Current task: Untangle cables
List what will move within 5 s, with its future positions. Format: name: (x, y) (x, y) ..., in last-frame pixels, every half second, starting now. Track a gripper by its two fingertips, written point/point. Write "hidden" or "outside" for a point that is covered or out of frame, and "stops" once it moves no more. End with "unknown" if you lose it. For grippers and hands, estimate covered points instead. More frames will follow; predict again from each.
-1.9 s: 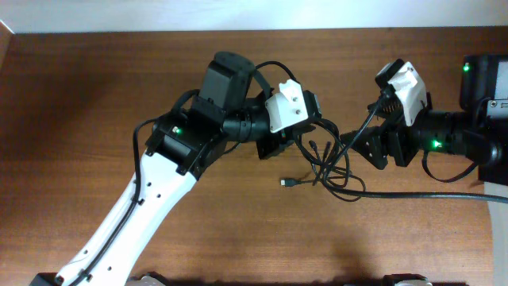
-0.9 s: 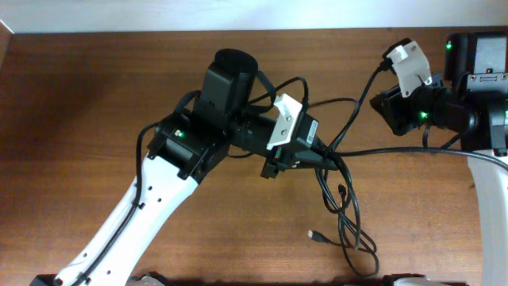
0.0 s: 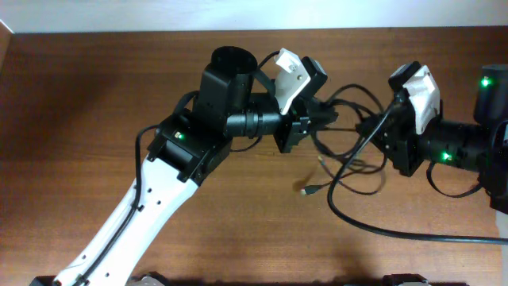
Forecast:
black cable with slim plugs: (348, 135) (341, 139) (337, 139) (334, 138) (331, 130) (335, 118) (356, 110) (339, 125) (314, 144) (292, 157) (308, 131)
black cable with wide USB plug: (346, 155) (334, 156) (333, 157) (329, 157) (323, 149) (326, 137) (347, 133) (327, 147) (305, 161) (301, 163) (312, 147)
robot's left gripper: (334, 111)/(336, 115) (303, 102)/(329, 133) (274, 109)/(295, 142) (297, 110)/(311, 150) (322, 137)/(322, 137) (302, 110)/(302, 110) (346, 110)/(346, 110) (338, 117)/(338, 117) (287, 151)/(287, 151) (272, 157)/(272, 157) (306, 115)/(306, 115)
robot's right gripper: (356, 128)/(361, 123) (359, 120)/(359, 120) (354, 122)/(354, 122) (347, 126)/(347, 125) (347, 126)/(347, 125) (354, 147)/(385, 122) (341, 147)/(358, 122) (343, 130)/(343, 130) (352, 62)/(352, 62) (348, 70)/(367, 50) (337, 114)/(362, 109)

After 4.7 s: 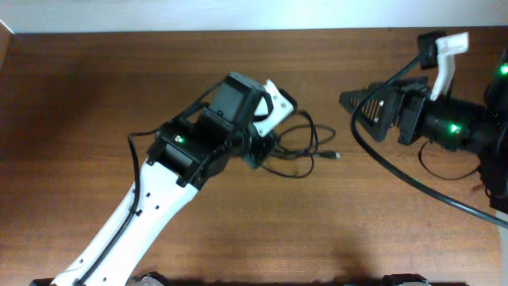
black cable with slim plugs: (291, 140) (320, 125) (336, 112) (300, 104) (282, 101) (300, 105) (308, 107) (347, 155) (387, 178) (464, 107) (491, 92)
black cable with wide USB plug: (298, 152) (321, 143) (336, 138) (315, 147) (306, 154) (317, 162) (329, 170) (341, 182) (349, 191) stops
robot's left gripper: (269, 134)/(269, 134) (316, 104)/(316, 104) (336, 113)/(336, 113) (265, 107)/(265, 107) (273, 100)/(273, 100) (298, 110)/(298, 110) (301, 102)/(301, 102) (222, 119)/(265, 122) (210, 121)/(255, 122) stops
robot's right gripper: (343, 98)/(367, 89) (333, 115)/(358, 114) (373, 107)/(412, 111) (421, 105)/(459, 120) (354, 137)/(367, 117) (313, 150)/(314, 143) (315, 153)/(315, 153) (322, 135)/(322, 135) (368, 159)/(369, 159) (445, 50)/(446, 50) outside

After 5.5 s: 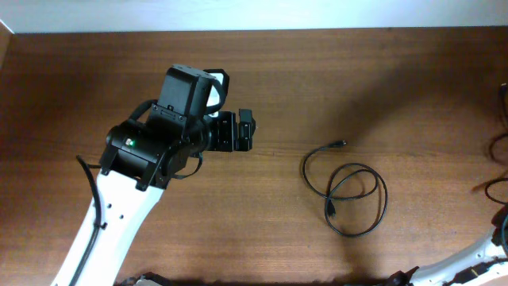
black cable with wide USB plug: (349, 191) (349, 191) (349, 191) (350, 190) (355, 181) (404, 102) (437, 98) (470, 94) (484, 92) (473, 91) (473, 91)
robot's right gripper: outside outside (381, 114)/(413, 130) (346, 167)/(376, 186) (353, 167)/(354, 167) (478, 42)/(478, 42) outside outside outside (396, 99)/(439, 105) (395, 99)/(439, 105)

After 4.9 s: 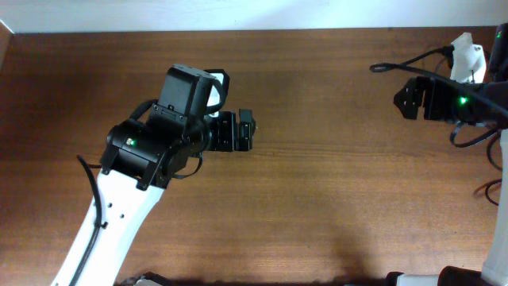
robot's left gripper: (209, 124)/(254, 125) (209, 124)/(254, 125) (197, 158)/(237, 164) (161, 171)/(201, 178) (153, 170)/(196, 178) stops
robot's right gripper: (395, 99)/(439, 105) (395, 99)/(439, 105) (395, 99)/(439, 105) (395, 100)/(438, 105) (395, 99)/(438, 105) (395, 100)/(438, 105) (412, 86)/(463, 86) (366, 140)/(411, 121) (360, 173)/(401, 170) stops

